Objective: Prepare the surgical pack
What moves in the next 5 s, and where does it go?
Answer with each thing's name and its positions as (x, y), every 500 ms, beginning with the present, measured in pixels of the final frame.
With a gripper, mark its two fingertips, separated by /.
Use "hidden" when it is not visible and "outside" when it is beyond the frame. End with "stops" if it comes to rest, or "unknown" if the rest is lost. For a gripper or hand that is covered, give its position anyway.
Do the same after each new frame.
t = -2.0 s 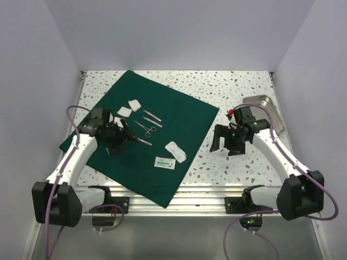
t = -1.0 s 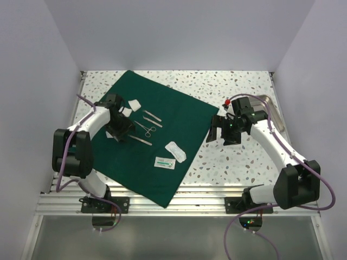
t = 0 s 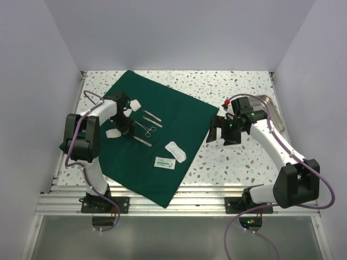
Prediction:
long flat steel tweezers: (140, 140) (154, 137) (161, 140) (165, 140) (193, 123) hidden hidden hidden (274, 114) stops
robot's left gripper: (132, 136)/(133, 136) (150, 126)/(150, 126) (159, 129)/(159, 129) (161, 128)/(161, 128) (144, 135)/(158, 127) (137, 143)/(151, 137) (138, 144)/(152, 139) (138, 142)/(152, 136) (136, 136)/(149, 130) (137, 132)/(147, 125) (144, 123)/(151, 117)
robot's right gripper: (207, 141)/(223, 144) (185, 141)/(195, 140) (164, 145)/(171, 143) (164, 144)/(165, 144) (184, 131)/(184, 131) (252, 110)/(252, 110) (267, 117)/(267, 117) (267, 115)/(273, 114) (234, 103)/(240, 103) (218, 138)/(221, 137) (216, 140)/(219, 140)

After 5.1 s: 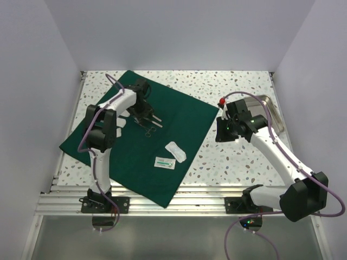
slim steel tweezers: (152, 121) (152, 121) (149, 120) (152, 126) (156, 133) (161, 133) (164, 132) hidden hidden hidden (269, 114)
robot's left gripper: (144, 124)/(151, 118) (145, 122)/(150, 118) (147, 118)/(147, 118) (150, 114)/(150, 114) (154, 124)/(154, 124) (157, 123)/(157, 123) (129, 123)/(146, 117) (131, 141)/(146, 135) (134, 141)/(149, 136) (135, 131)/(150, 125) (143, 127)/(154, 122)
robot's right gripper: (216, 140)/(218, 140) (216, 140)/(218, 140) (211, 139)/(217, 138) (178, 133)/(182, 132) (157, 134)/(162, 133) (156, 135)/(156, 135) (190, 122)/(191, 122) (259, 115)/(259, 115) (266, 117)/(268, 117) (261, 114)/(268, 114) (216, 124)/(221, 123)

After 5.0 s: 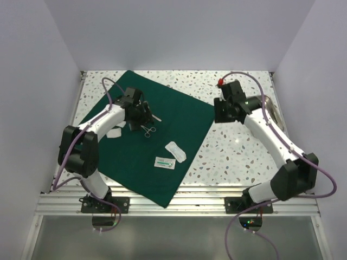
curved-tip steel tweezers: (152, 115) (152, 115) (152, 115) (153, 117) (157, 119) (159, 127) (160, 132) (161, 132) (162, 133) (165, 134) (173, 132)
robot's left gripper: (142, 129)/(154, 124) (145, 120)/(152, 116) (148, 116)/(153, 112) (150, 114)/(150, 114) (155, 116)/(155, 116) (161, 127)/(161, 127) (160, 125)/(160, 125) (161, 126)/(161, 126) (162, 126)/(162, 126) (165, 127)/(165, 127) (166, 128)/(166, 128)
robot's right gripper: (216, 120)/(222, 120) (219, 143)/(224, 143) (218, 144)/(222, 143) (218, 144)/(222, 143) (187, 135)/(193, 135) (160, 130)/(165, 131) (157, 132)/(162, 133) (160, 133)/(164, 133) (165, 134)/(170, 134) (163, 133)/(169, 132) (166, 133)/(166, 133)

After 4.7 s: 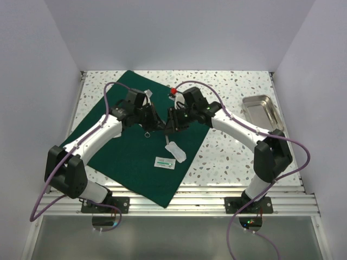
curved-tip steel tweezers: (166, 134) (180, 129) hidden hidden hidden hidden hidden (265, 114) stops
robot's left gripper: (166, 128)/(166, 128) (155, 129)/(168, 122) (134, 131)/(149, 123) (134, 132)/(148, 126) (132, 134)/(147, 127) (136, 125)/(146, 120) (137, 124)/(142, 120) (137, 125)/(142, 122) (138, 125)/(140, 124) (139, 124)/(139, 124) (141, 122)/(141, 122)
robot's right gripper: (164, 133)/(167, 132) (171, 133)/(172, 133) (232, 109)/(232, 109) (265, 119)/(265, 119) (261, 115)/(270, 114) (219, 111)/(228, 112) (217, 132)/(225, 132) (215, 133)/(222, 133) (214, 134)/(221, 133) (210, 133)/(217, 133) (190, 131)/(195, 131)

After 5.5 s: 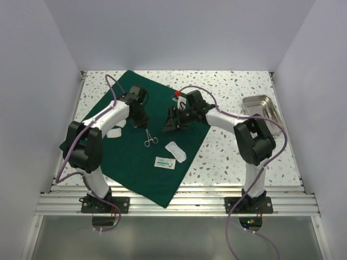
ring-handled steel forceps: (150, 136) (152, 138) (160, 136) hidden hidden hidden hidden (262, 115) stops
robot's left gripper: (146, 127)/(146, 127) (149, 129)/(149, 129) (143, 130)/(151, 126) (129, 130)/(144, 125) (135, 138)/(150, 134) (136, 138)/(150, 134) (136, 138)/(150, 135) (131, 135)/(146, 131) (110, 137)/(117, 130) (106, 135)/(110, 129) (108, 137)/(112, 132)
robot's right gripper: (162, 131)/(170, 131) (148, 139)/(153, 139) (151, 140)/(151, 140) (198, 112)/(198, 112) (262, 102)/(262, 102) (260, 111)/(261, 111) (259, 116)/(267, 114) (240, 103)/(249, 104) (194, 134)/(201, 133) stops

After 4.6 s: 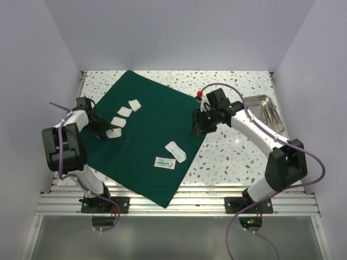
white gauze square: (113, 133) (113, 133) (113, 133) (113, 133) (114, 133) (113, 131) (114, 126) (117, 121) stops
robot's left gripper: (108, 136)/(112, 131) (107, 137)/(111, 132) (103, 130)/(108, 127) (106, 134)/(111, 131) (108, 135)/(112, 133) (108, 134)/(109, 133) (111, 125)/(111, 125) (114, 115)/(114, 115) (116, 117)/(116, 117) stops

